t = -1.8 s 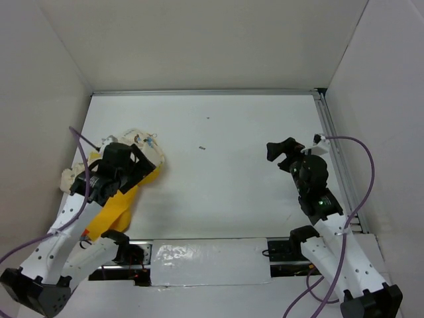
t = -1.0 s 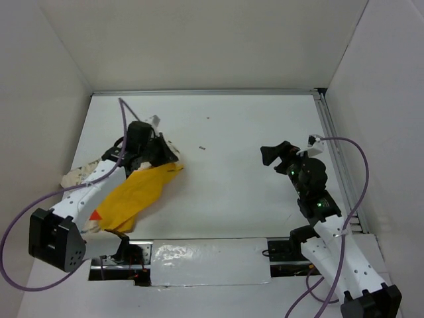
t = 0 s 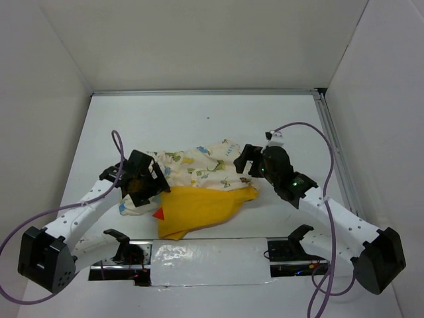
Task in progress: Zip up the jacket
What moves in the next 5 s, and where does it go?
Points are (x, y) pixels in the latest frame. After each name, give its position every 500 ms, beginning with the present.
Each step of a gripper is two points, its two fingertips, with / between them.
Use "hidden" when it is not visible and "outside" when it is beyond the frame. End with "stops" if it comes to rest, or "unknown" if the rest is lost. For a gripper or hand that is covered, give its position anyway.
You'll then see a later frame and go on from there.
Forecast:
cream printed jacket with yellow hood: (192, 189) (192, 189) (214, 163) (220, 153) (217, 150) (200, 154) (199, 154) (199, 154) (208, 156) (220, 162) (222, 163)
robot's left gripper: (150, 201)/(169, 190) (169, 197)/(169, 197) (170, 147)/(170, 147) (129, 105)/(129, 105) (151, 94)/(151, 94) (130, 128)/(144, 113) (159, 184)/(176, 175) (188, 203)/(206, 197) (184, 177)/(199, 164) (165, 163)/(181, 151) (136, 192)/(150, 175)
robot's right gripper: (235, 161)/(255, 163) (246, 179)/(250, 180) (270, 140)/(270, 140) (323, 88)/(323, 88) (267, 81)/(267, 81) (220, 121)/(242, 122) (229, 168)/(250, 168) (213, 161)/(233, 163) (213, 180)/(232, 183) (200, 194)/(222, 194) (166, 181)/(188, 181)

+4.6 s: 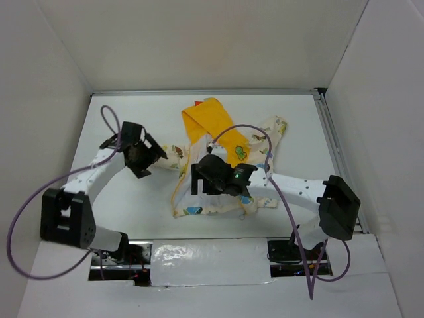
cream printed jacket with yellow hood: (222, 163) (222, 163) (222, 162) (221, 164) (223, 168) (224, 170) (218, 152) (215, 144) stops
robot's left gripper: (151, 172)/(167, 158) (135, 191)/(148, 174) (136, 193)/(150, 177) (143, 193)/(157, 178) (162, 196)/(180, 187) (196, 202)/(215, 201) (203, 176)/(203, 176) (175, 179)/(194, 174) (167, 186)/(186, 181) (179, 181)/(198, 179) (187, 182)/(206, 183)
robot's right gripper: (193, 189)/(215, 188) (168, 184)/(189, 184) (182, 180)/(182, 180) (198, 175)/(198, 175) (230, 197)/(240, 201) (237, 183)/(256, 192) (246, 181)/(265, 191) (230, 188)/(252, 189) (222, 186)/(238, 184) (226, 188)/(232, 187) (231, 184)/(231, 184)

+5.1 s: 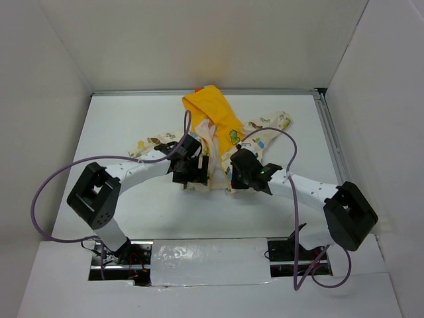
cream printed jacket with yellow hood: (215, 144) (215, 144) (215, 144) (215, 144) (214, 146) (213, 150) (217, 155) (223, 160) (224, 161) (221, 161) (220, 163)
robot's left gripper: (187, 183)/(206, 183) (192, 184)/(210, 186) (197, 185)/(214, 187) (207, 186)/(208, 186) (203, 184)/(203, 184) (207, 172)/(207, 172) (211, 158)/(211, 158) (221, 173)/(221, 173) (220, 180)/(220, 180) (208, 170)/(208, 170) (209, 171)/(209, 171)
robot's right gripper: (232, 183)/(232, 183) (233, 185)/(233, 185) (236, 186)/(237, 186) (235, 184)/(235, 184) (226, 183)/(226, 183) (234, 163)/(234, 163) (228, 167)/(228, 167) (225, 156)/(225, 156) (231, 153)/(231, 153) (231, 157)/(231, 157) (225, 171)/(225, 171)

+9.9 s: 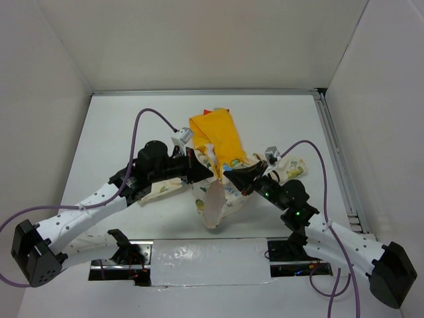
robot's left gripper: (213, 173)/(213, 173) (214, 173)/(214, 173) (215, 174)/(215, 174) (218, 178)/(218, 178) (224, 182)/(224, 182) (212, 186)/(212, 186) (206, 180)/(206, 180) (206, 179)/(206, 179) (205, 180)/(205, 180) (208, 185)/(208, 185) (201, 186)/(215, 189)
robot's right gripper: (225, 170)/(225, 170) (225, 170)/(225, 170) (226, 168)/(226, 168) (227, 167)/(227, 167) (228, 165)/(228, 165) (217, 168)/(232, 163) (202, 193)/(224, 180) (210, 187)/(219, 182) (214, 184)/(214, 184) (215, 181)/(215, 181) (216, 176)/(216, 176)

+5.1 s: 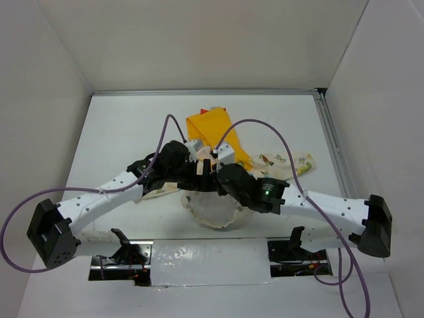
cream printed jacket with yellow hood: (221, 170) (221, 170) (221, 170) (221, 170) (221, 170) (221, 170) (217, 173) (215, 176) stops
robot's left gripper: (199, 186)/(216, 188) (190, 192)/(206, 192) (196, 195)/(210, 184) (197, 191)/(204, 182) (201, 185)/(201, 185) (199, 188)/(199, 188) (193, 206)/(193, 206) (189, 219)/(190, 219) (189, 225)/(189, 224) (188, 224)/(188, 223) (185, 223)/(185, 223)
robot's right gripper: (215, 177)/(215, 177) (216, 179)/(216, 179) (211, 180)/(211, 180) (210, 182)/(210, 182) (209, 184)/(209, 184) (216, 170)/(216, 170) (224, 163)/(224, 163) (204, 193)/(212, 188) (196, 208)/(204, 203) (196, 209)/(204, 203) (194, 215)/(200, 209)

